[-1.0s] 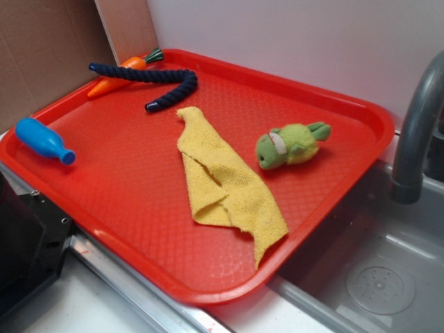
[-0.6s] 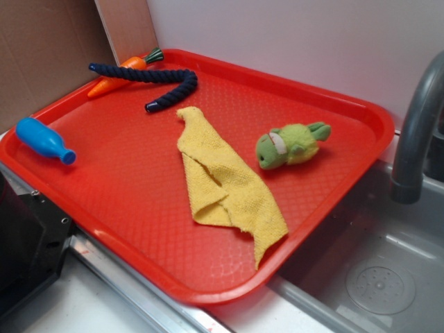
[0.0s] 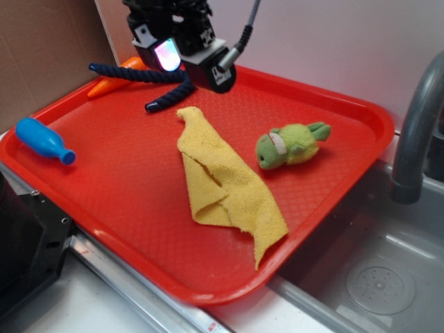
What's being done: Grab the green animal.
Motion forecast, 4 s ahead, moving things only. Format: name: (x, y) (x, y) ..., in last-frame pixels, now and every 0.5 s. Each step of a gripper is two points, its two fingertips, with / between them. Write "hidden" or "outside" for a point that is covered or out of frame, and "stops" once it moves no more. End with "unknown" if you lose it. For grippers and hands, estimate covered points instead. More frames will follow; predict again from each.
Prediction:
green plush animal: (291, 146) (293, 146) (304, 147) (314, 148) (300, 137) (237, 107) (158, 58) (116, 30) (90, 13)
robot's right gripper: (183, 82)/(223, 94) (185, 83)/(225, 95) (232, 117)/(264, 138) (298, 155)/(314, 185) (296, 168)/(311, 191) (211, 117)/(236, 129) (131, 84)/(163, 89) (83, 58)/(118, 61) (93, 27)/(124, 31)

